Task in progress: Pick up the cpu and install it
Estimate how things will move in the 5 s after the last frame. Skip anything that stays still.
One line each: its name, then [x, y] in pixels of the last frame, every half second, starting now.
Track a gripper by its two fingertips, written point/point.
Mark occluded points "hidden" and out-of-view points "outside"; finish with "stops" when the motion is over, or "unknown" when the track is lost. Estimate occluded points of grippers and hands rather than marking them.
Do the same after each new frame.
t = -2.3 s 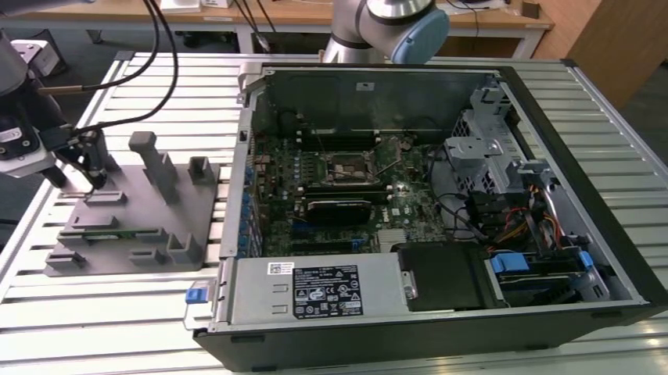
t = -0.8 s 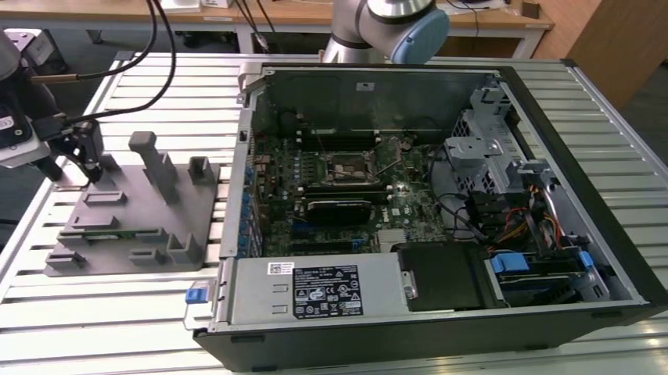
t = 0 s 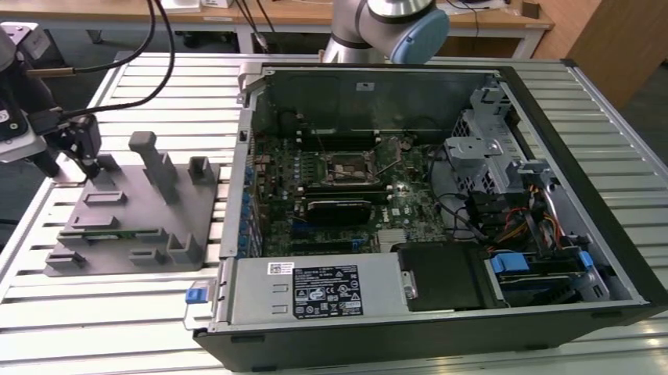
silver CPU: [70, 174] [69, 172] [68, 171] [68, 171] [68, 171] [67, 169] [66, 168] [65, 166] [62, 163] [60, 160] [57, 157]
gripper: [95, 179]/[63, 179] [94, 177]/[62, 177] [94, 176]/[61, 176] [94, 175]/[61, 175] [93, 175]/[61, 175] [93, 174]/[60, 174] [92, 173]/[59, 173] [91, 171]/[58, 171] [89, 168]/[55, 168] [87, 165]/[53, 165] [85, 162]/[51, 162]

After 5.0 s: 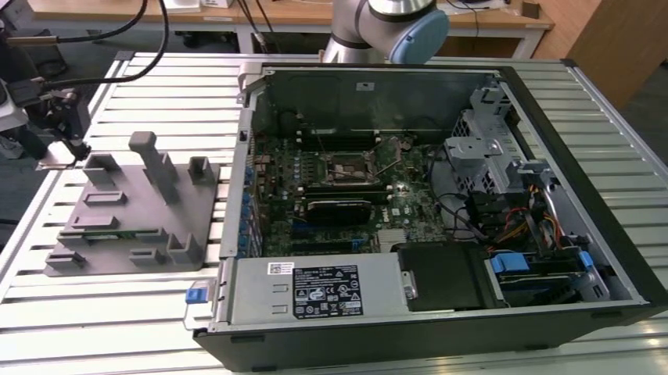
silver CPU: [57, 157] [53, 152] [50, 145] [46, 140] [42, 132] [37, 125] [33, 117] [29, 110] [25, 103] stops
gripper: [85, 162]/[51, 162] [82, 157]/[48, 157] [79, 151]/[45, 151] [76, 145]/[41, 145] [73, 139]/[37, 139] [69, 132]/[33, 132] [64, 123]/[27, 123] [61, 116]/[23, 116] [57, 110]/[19, 110] stops

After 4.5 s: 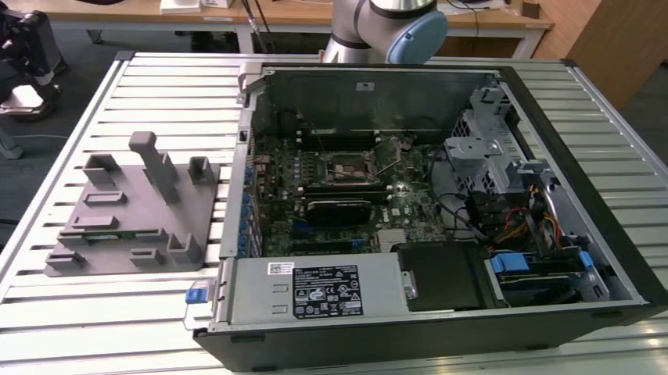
silver CPU: [23, 100] [23, 100] [25, 100] [29, 100] [34, 100] [38, 100] [41, 100] [44, 100] [46, 100] stops
gripper: [56, 108]/[18, 107] [56, 107]/[17, 107] [59, 108]/[21, 107] [63, 108]/[25, 107] [66, 107]/[28, 107] [70, 107]/[32, 107] [74, 107]/[35, 107] [76, 107]/[38, 107] [79, 107]/[41, 107] stops

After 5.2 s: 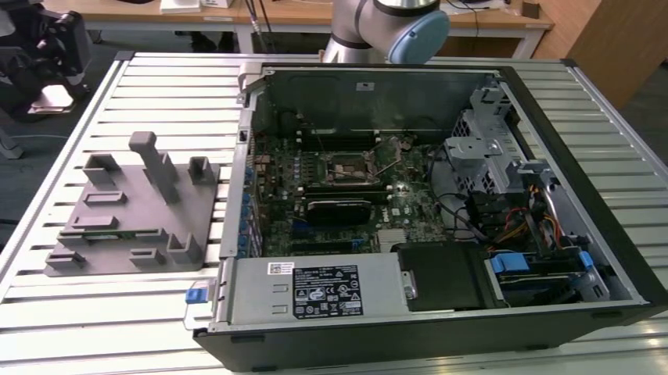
silver CPU: [52, 100] [54, 99] [56, 99] [59, 99] [61, 99] [63, 99] [65, 99] [67, 99] [68, 99] stops
gripper: [84, 107]/[46, 107] [86, 107]/[48, 107] [88, 107]/[50, 107] [90, 107]/[52, 107] [92, 107]/[54, 107] [94, 107]/[56, 107] [95, 107]/[58, 107] [97, 107]/[59, 106] [99, 107]/[61, 106] stops

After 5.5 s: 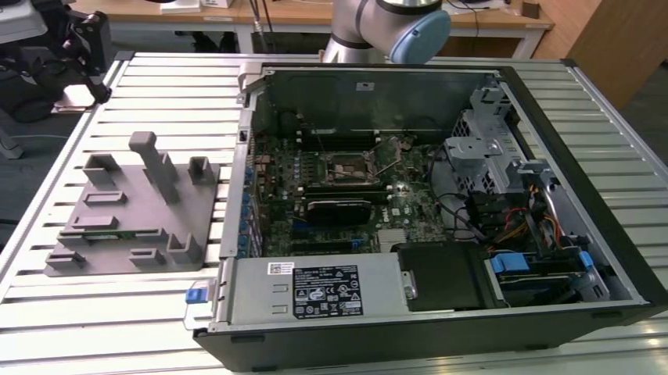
silver CPU: [75, 99] [78, 99] [81, 99] [86, 99] [92, 98] [98, 98] [104, 98] [110, 98] [114, 98] [118, 98] [123, 98]
gripper: [105, 107]/[67, 106] [107, 106]/[70, 106] [110, 106]/[73, 106] [115, 106]/[77, 106] [121, 106]/[84, 106] [127, 106]/[90, 106] [132, 106]/[95, 106] [136, 106]/[99, 106] [140, 106]/[103, 106] [144, 106]/[107, 106] [149, 106]/[112, 106]

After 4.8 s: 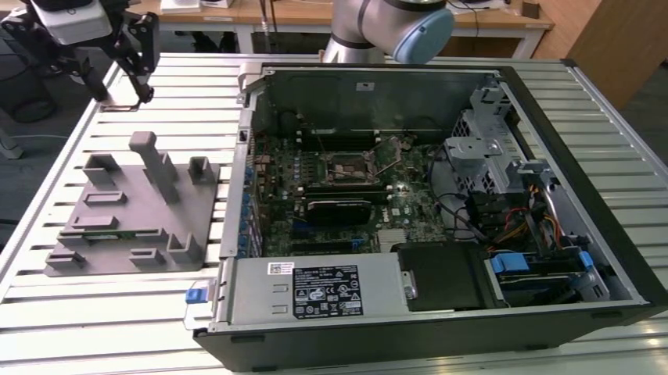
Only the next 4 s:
silver CPU: [121, 98] [126, 98] [131, 97] [136, 97] [141, 97] [155, 97] [168, 97] [182, 97] [193, 97]
gripper: [147, 106]/[110, 106] [152, 106]/[115, 106] [156, 106]/[119, 106] [161, 106]/[124, 105] [167, 106]/[130, 105] [176, 106]/[140, 105] [190, 105]/[154, 105] [205, 105]/[169, 105] [220, 105]/[184, 105]

